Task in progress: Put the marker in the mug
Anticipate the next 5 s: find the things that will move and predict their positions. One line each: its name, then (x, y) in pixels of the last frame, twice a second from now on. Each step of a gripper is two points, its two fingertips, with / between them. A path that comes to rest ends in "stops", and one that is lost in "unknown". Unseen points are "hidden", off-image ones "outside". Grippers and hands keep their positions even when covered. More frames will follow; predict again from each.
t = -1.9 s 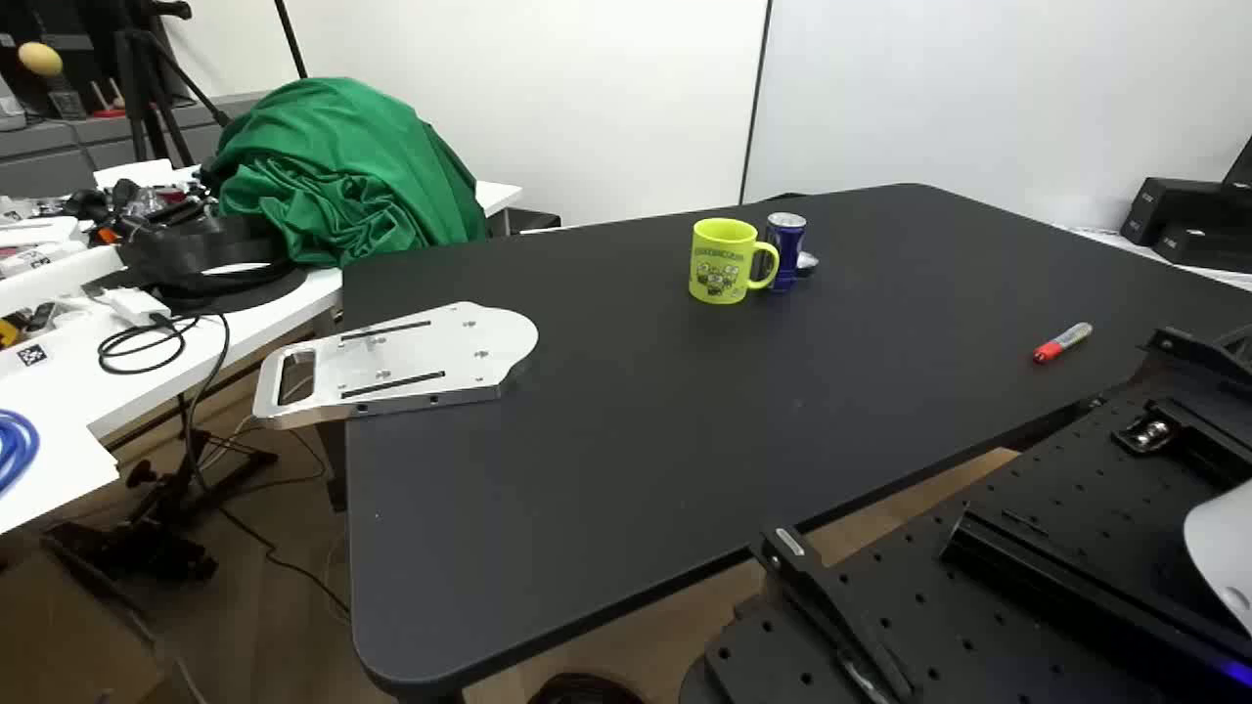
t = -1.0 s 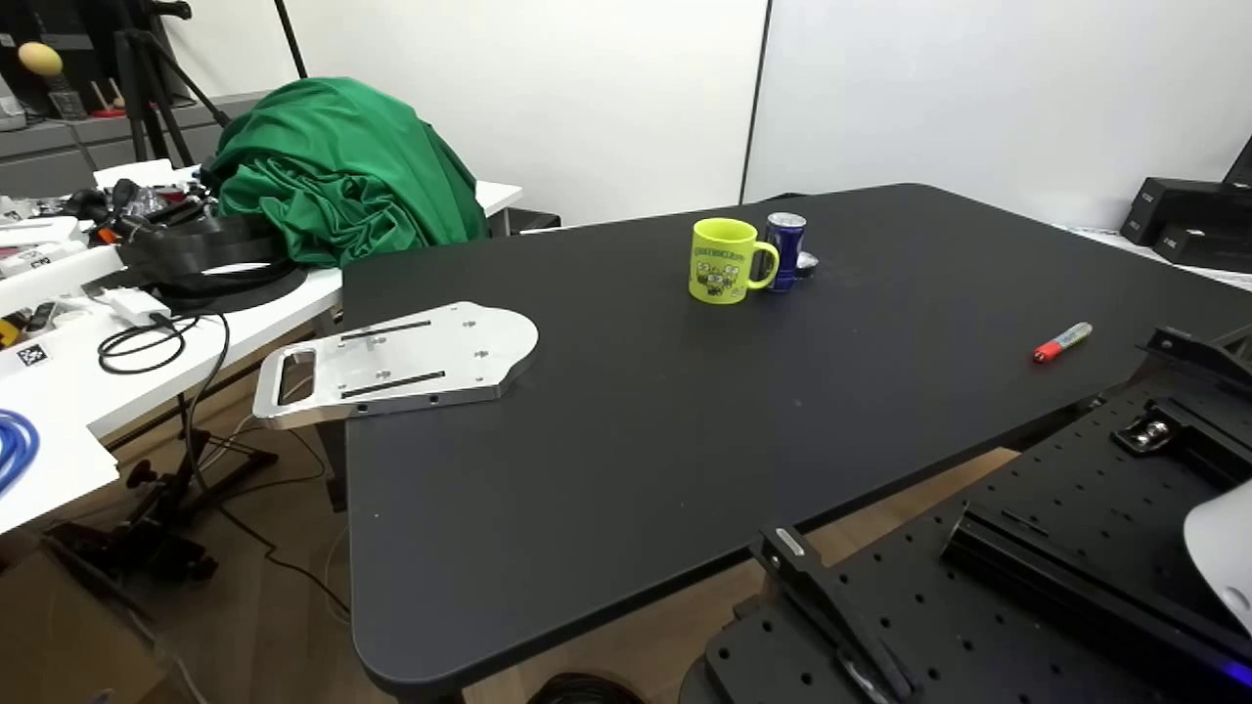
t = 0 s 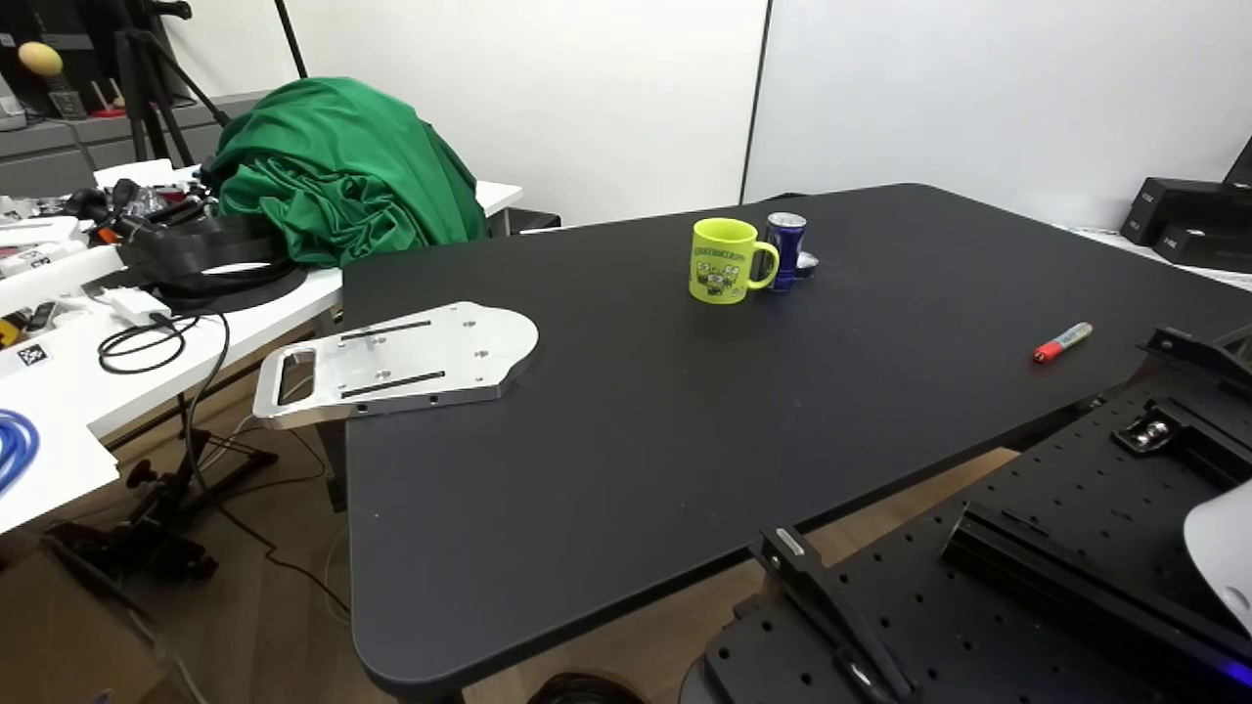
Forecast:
gripper: outside outside outside (1218, 13)/outside (1181, 109)/(1090, 87) (1182, 194)/(1090, 172) (1201, 268)/(1105, 247) (1198, 275)/(1102, 256) (1198, 276)/(1102, 256) (1158, 299)/(1070, 276) (1139, 323)/(1056, 297)

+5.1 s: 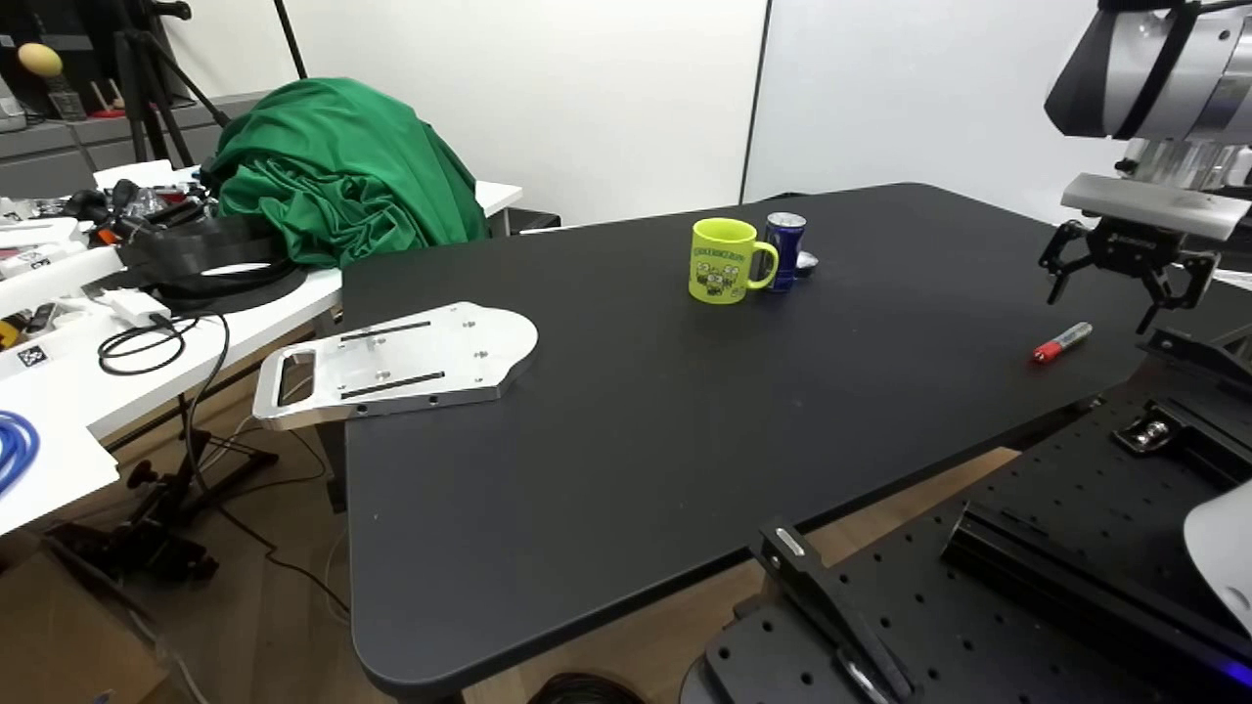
marker with red cap: (1062, 342) (1062, 342) (1070, 344) (1076, 342) (1075, 344) (1072, 346) (1074, 346) (1068, 344) (1049, 328) (1019, 281) (971, 221)
gripper: (1137, 330)/(1055, 304) (1127, 356)/(1048, 331) (1100, 354)/(1062, 342) (1082, 350)/(1075, 347) (1088, 351)/(1065, 344) (1090, 351)/(1054, 340) (1097, 347)/(1033, 328) (1083, 342)/(1053, 333) (1068, 336)/(1046, 329) (1046, 294)/(1026, 288) (990, 221)/(973, 213)

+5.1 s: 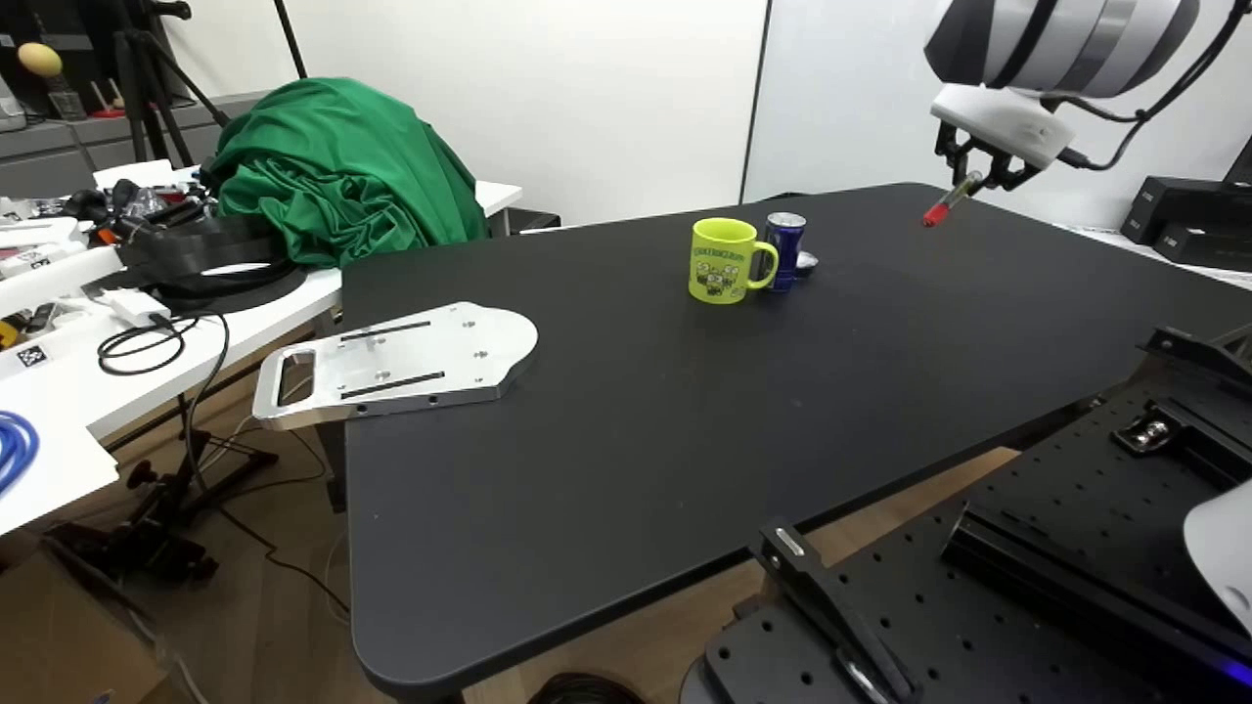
marker with red cap: (951, 199) (888, 78) (849, 80) (812, 112) (751, 151) (705, 200) (710, 203) (720, 199) hidden hidden hidden
gripper: (971, 193)/(955, 184) (910, 71)/(895, 60) (873, 76)/(859, 65) (833, 106)/(818, 96) (772, 139)/(756, 131) (728, 183)/(713, 175) (730, 193)/(716, 185) (744, 183)/(731, 174) (753, 179)/(740, 170) (769, 193)/(755, 185) (764, 209)/(749, 202)

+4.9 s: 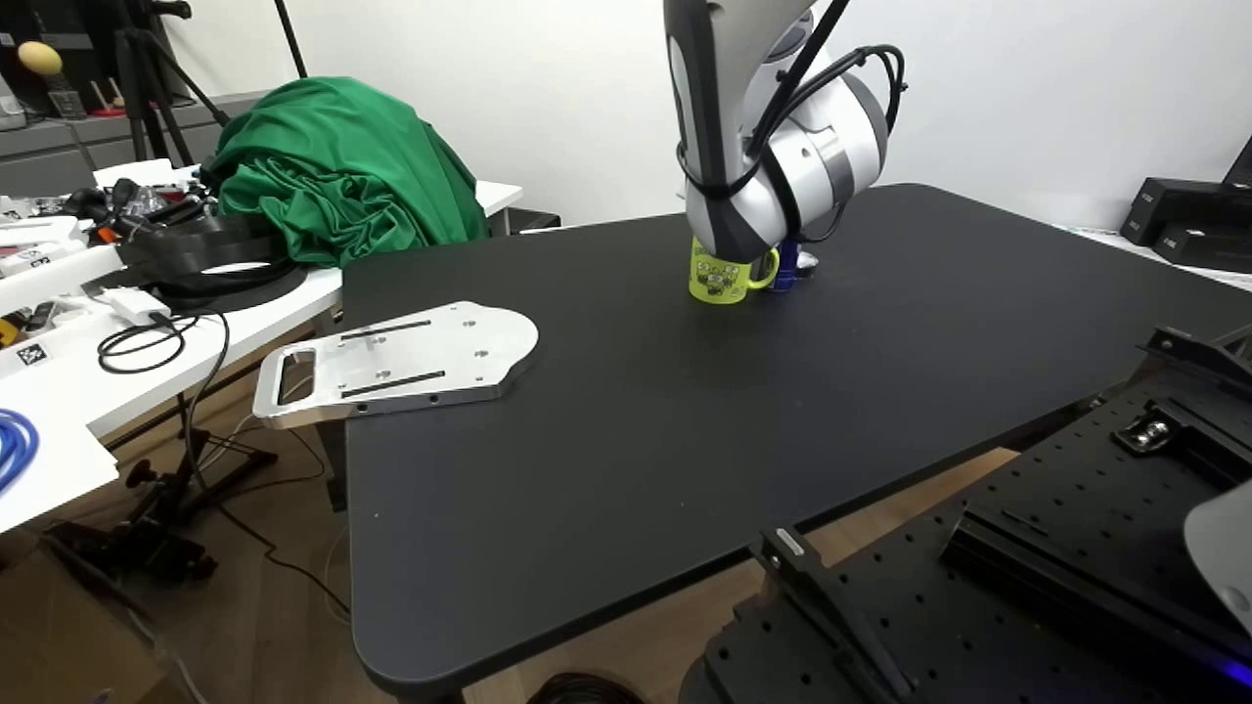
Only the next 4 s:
blue drink can: (782, 252) (782, 252) (800, 258) stops
gripper: (767, 205)/(752, 198) (759, 214)/(744, 207) (774, 224)/(735, 205) (788, 218)/(736, 193) (819, 198)/(764, 174) (871, 174)/(802, 171) (893, 159)/(822, 172) (897, 154)/(836, 172) (890, 172)/(845, 186)

